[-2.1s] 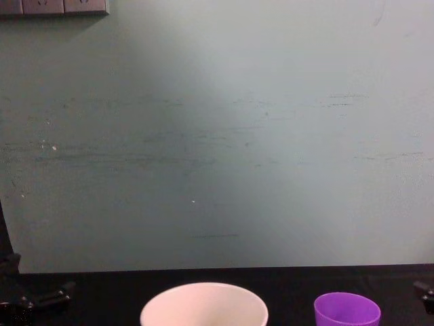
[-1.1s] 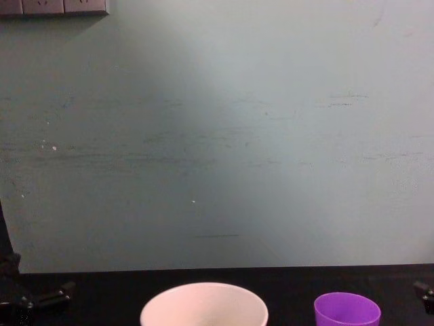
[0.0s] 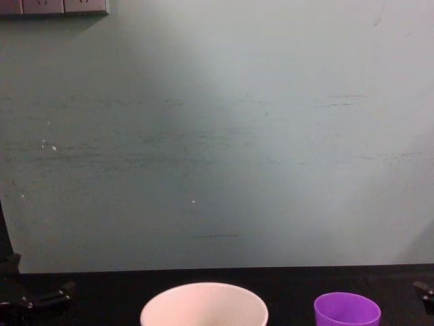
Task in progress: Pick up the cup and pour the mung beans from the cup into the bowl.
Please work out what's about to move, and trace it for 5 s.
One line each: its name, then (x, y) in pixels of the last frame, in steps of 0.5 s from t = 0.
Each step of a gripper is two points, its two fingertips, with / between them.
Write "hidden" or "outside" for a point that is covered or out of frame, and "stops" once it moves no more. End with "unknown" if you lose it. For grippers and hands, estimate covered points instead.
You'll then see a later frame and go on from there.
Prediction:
purple plastic cup: (347, 315) (347, 315) (347, 315) (347, 315) (347, 315) (342, 315) (334, 314) (335, 313) (333, 313) (332, 309) (334, 274)
robot's right gripper: (412, 289)/outside (412, 289)/outside (412, 289)/outside outside outside outside/(382, 310) outside/(354, 309) outside/(340, 310) outside/(335, 304) outside/(326, 307) (297, 270)/(327, 250)

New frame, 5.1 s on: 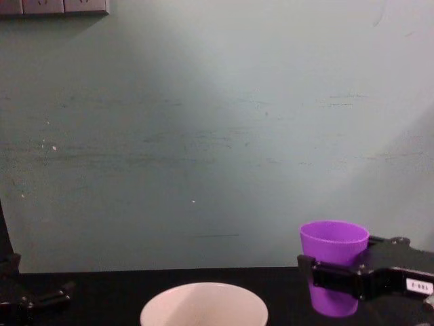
purple plastic cup: (334, 266) (335, 255) stops
robot's right gripper: (297, 262)/(327, 243) (299, 249)/(329, 231) stops

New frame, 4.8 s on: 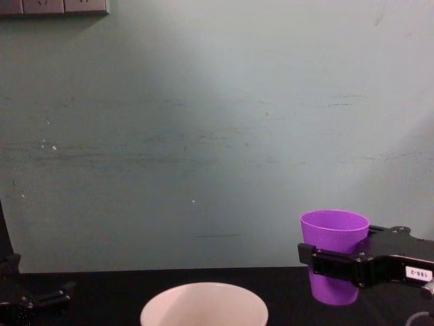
purple plastic cup: (335, 255) (335, 255) (322, 257) (298, 256) (273, 253) (249, 252) (232, 257) (227, 262) (224, 266) (223, 268) (222, 270)
robot's right gripper: (298, 250)/(328, 232) (298, 250)/(328, 232) (288, 261)/(316, 235) (268, 265)/(290, 227) (250, 275)/(261, 229) (237, 278)/(239, 229) (226, 285)/(220, 237) (221, 292)/(209, 244) (220, 296)/(203, 251) stops

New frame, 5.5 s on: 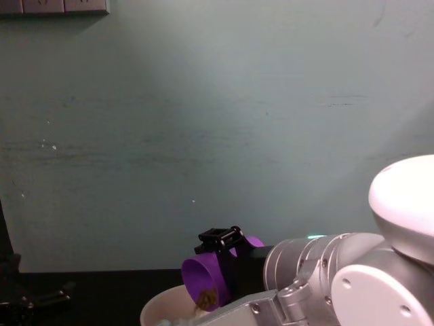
purple plastic cup: (221, 271) (223, 269) (225, 267) (226, 258) (224, 249) (225, 242) (240, 227) (263, 203) (293, 186) (311, 229) (314, 272)
mung beans: (206, 299) (207, 301) (207, 303) (200, 312) hidden hidden hidden hidden hidden hidden hidden
robot's right gripper: (218, 299)/(198, 254) (221, 295)/(200, 252) (223, 293)/(198, 251) (227, 282)/(196, 245) (230, 270)/(191, 243) (229, 266)/(190, 240) (237, 249)/(216, 206) (255, 217)/(259, 169) (267, 203)/(294, 166) (279, 230)/(311, 206) (280, 276)/(311, 260)

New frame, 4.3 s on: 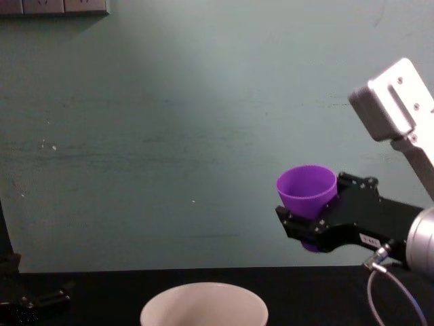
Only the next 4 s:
purple plastic cup: (310, 206) (313, 264) (316, 283) (319, 299) (319, 302) (319, 305) stops
robot's right gripper: (278, 212)/(310, 184) (281, 260)/(312, 242) (283, 296)/(314, 279) (287, 304)/(318, 286) (284, 304)/(326, 279) (295, 249)/(338, 227) (344, 226)/(390, 210) (364, 280)/(411, 265) (366, 292)/(414, 277)

